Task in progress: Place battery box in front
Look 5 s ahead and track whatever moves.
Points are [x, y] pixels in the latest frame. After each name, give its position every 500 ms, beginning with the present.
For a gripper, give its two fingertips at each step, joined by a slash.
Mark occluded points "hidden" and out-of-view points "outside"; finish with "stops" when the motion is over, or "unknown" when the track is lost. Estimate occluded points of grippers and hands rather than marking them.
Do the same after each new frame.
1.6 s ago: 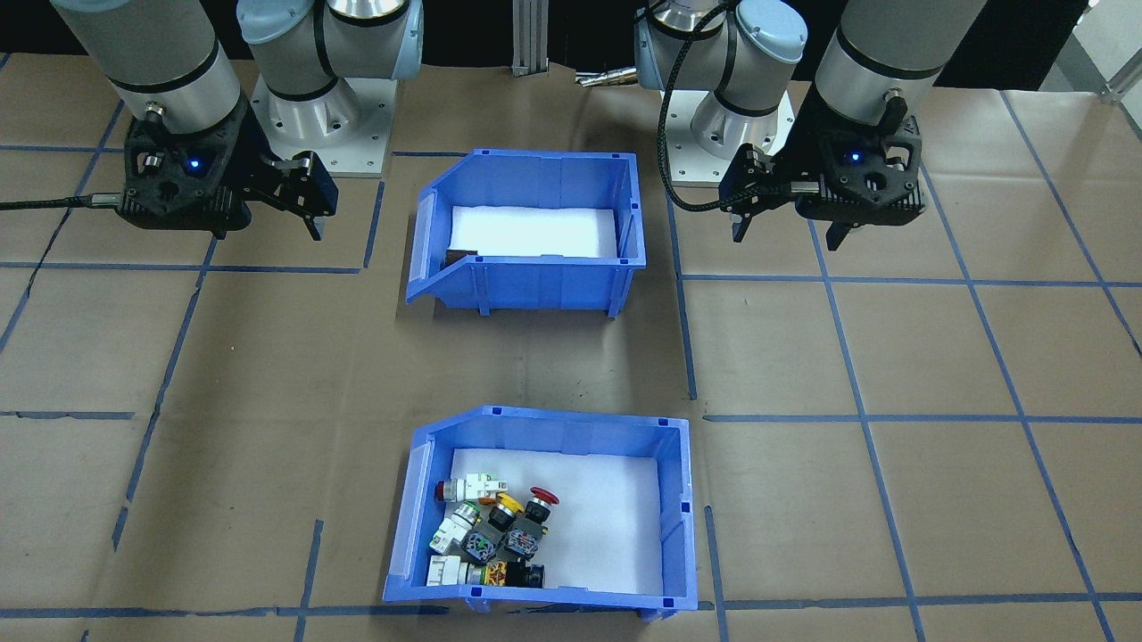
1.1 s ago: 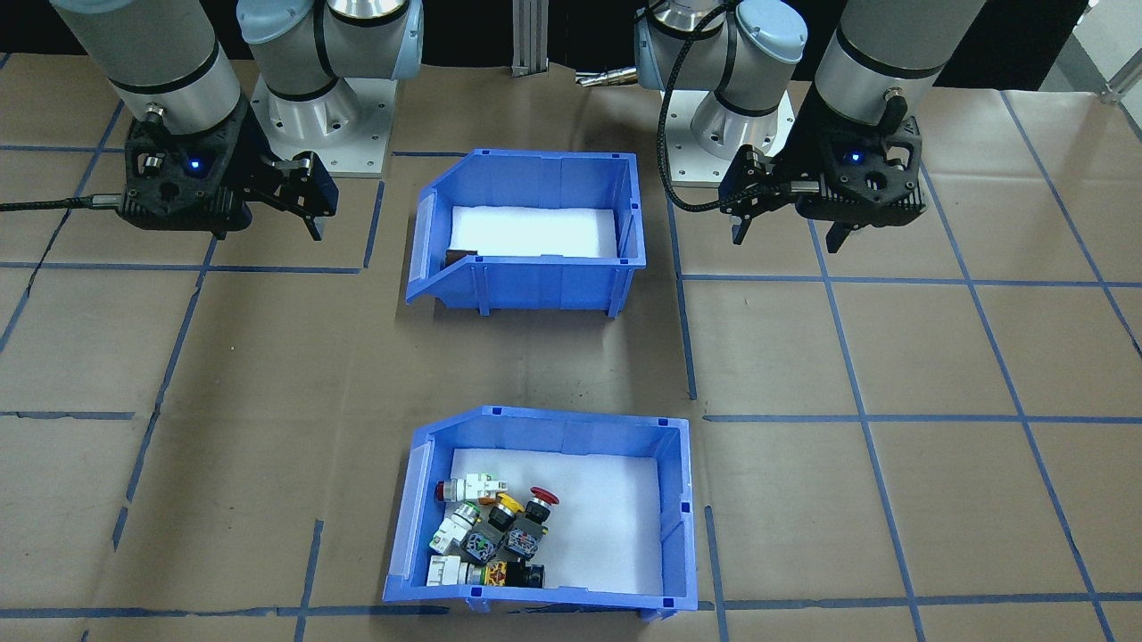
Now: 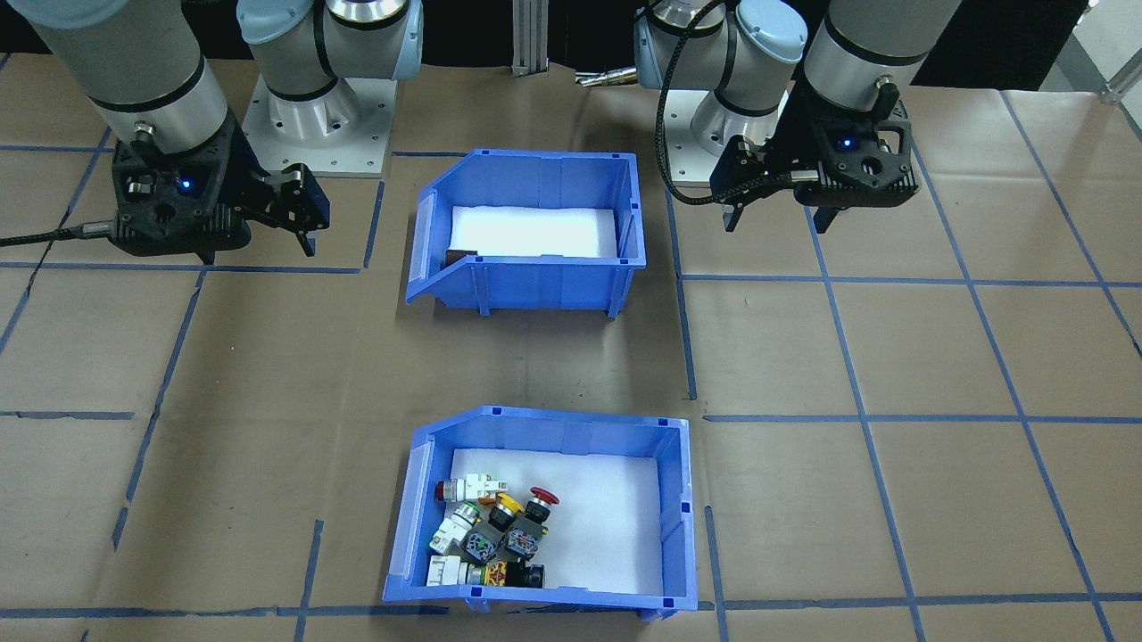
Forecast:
blue bin with batteries: [528, 234] [528, 234] [528, 234] [528, 234] [528, 234] [528, 234] [528, 234] [528, 234] [528, 234] [539, 239] [558, 249]
blue bin with push buttons: [542, 510] [542, 510] [542, 510] [542, 510] [542, 510] [542, 510] [541, 510] [537, 510] [532, 510] [448, 502] [303, 488]
left gripper: [311, 253]/[209, 260] [370, 308]/[278, 338] [431, 355]/[363, 394] [497, 391]/[475, 412] [550, 409]/[541, 431] [586, 431]/[585, 453] [587, 448]/[587, 471] [575, 441]/[575, 458] [562, 434]/[562, 446] [460, 421]/[458, 430] [289, 402]/[286, 411]
right gripper: [728, 230]/[819, 232] [694, 195]/[768, 184] [659, 165]/[712, 147] [623, 144]/[647, 128] [604, 144]/[616, 127] [589, 151]/[592, 133] [580, 164]/[583, 146] [573, 166]/[576, 151] [567, 167]/[569, 156] [571, 175]/[573, 166] [584, 187]/[585, 178]

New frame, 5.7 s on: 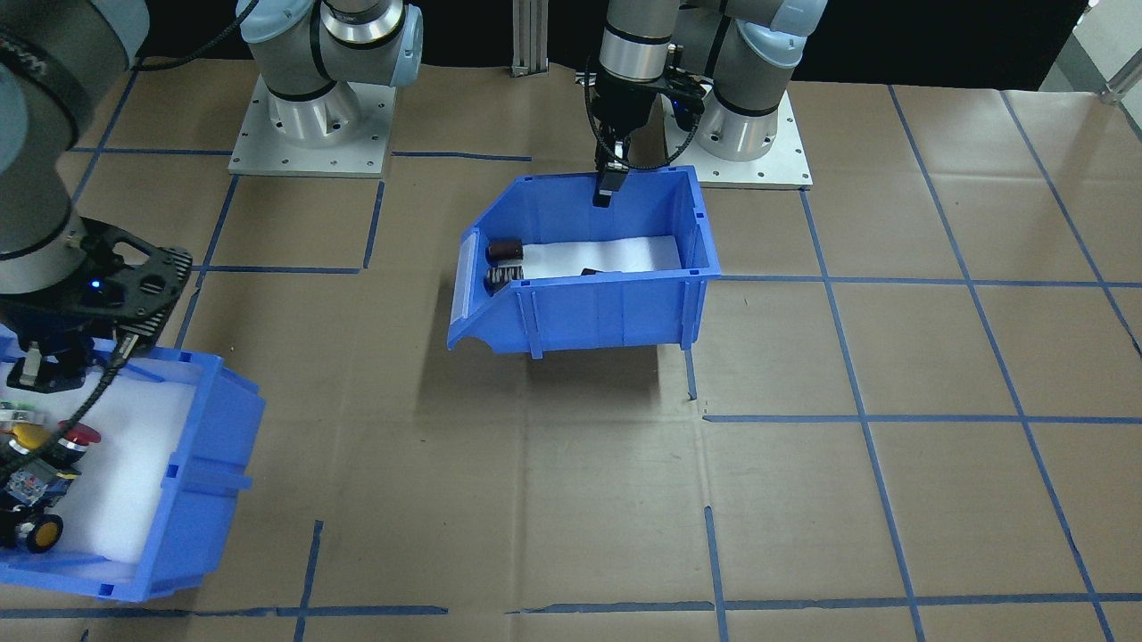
blue bin with batteries: [585, 262] [568, 336] [551, 410] [534, 443] [517, 467] [502, 489] [508, 492] stops
blue bin with push buttons: [96, 467] [103, 434] [110, 402] [118, 389] [127, 382] [139, 371] [176, 336] [212, 301] [267, 284] [332, 276] [393, 272]
left gripper: [46, 374]/[39, 383] [69, 343]/[64, 352] [92, 312]/[89, 321] [104, 302]/[100, 311] [113, 297]/[110, 305] [125, 289]/[122, 296] [166, 255]/[162, 262] [206, 220]/[202, 228] [268, 206]/[265, 213] [343, 201]/[340, 209] [413, 201]/[411, 208]
right gripper: [601, 205]/[603, 196] [593, 272]/[596, 263] [585, 339]/[588, 331] [568, 372]/[572, 363] [550, 398]/[554, 388] [537, 418]/[541, 407] [565, 395]/[578, 380] [593, 372]/[615, 352] [640, 319]/[685, 308] [696, 250]/[773, 254] [743, 196]/[844, 211]

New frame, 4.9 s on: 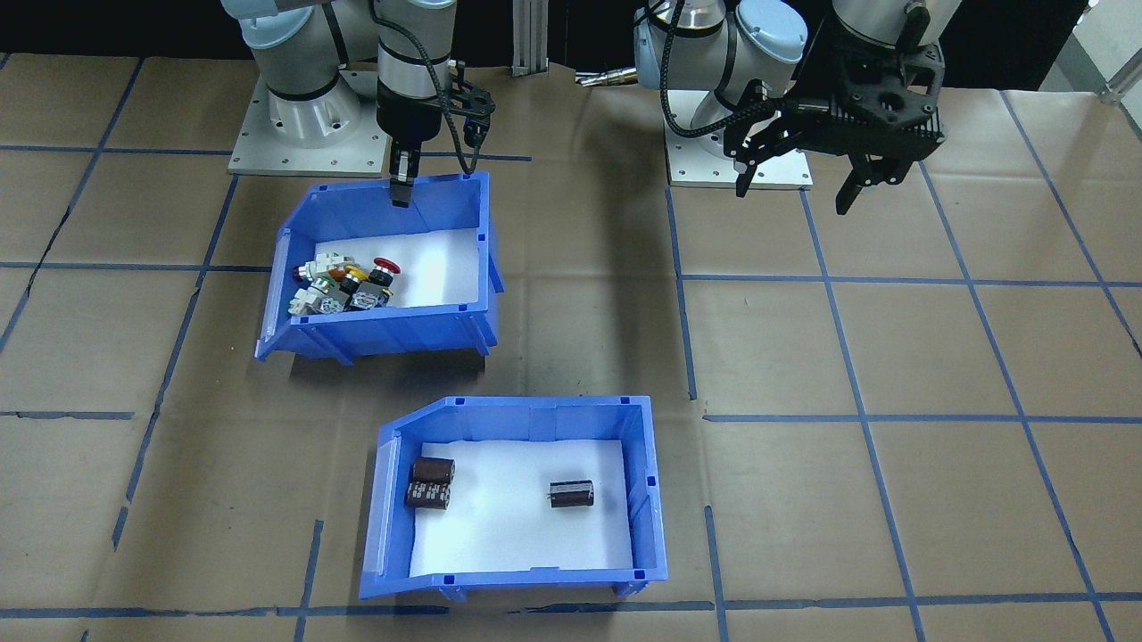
blue bin with push buttons: [384, 269] [431, 282] [453, 288] [464, 292] stops
left gripper: [402, 198]/[400, 205] [456, 211]/[452, 218] [481, 218]/[477, 225] [489, 216]/[486, 227] [486, 208]/[483, 224] [439, 206]/[409, 221] [368, 206]/[296, 219] [309, 212]/[203, 221] [299, 235]/[193, 235] [289, 259]/[184, 250] [298, 265]/[193, 257]

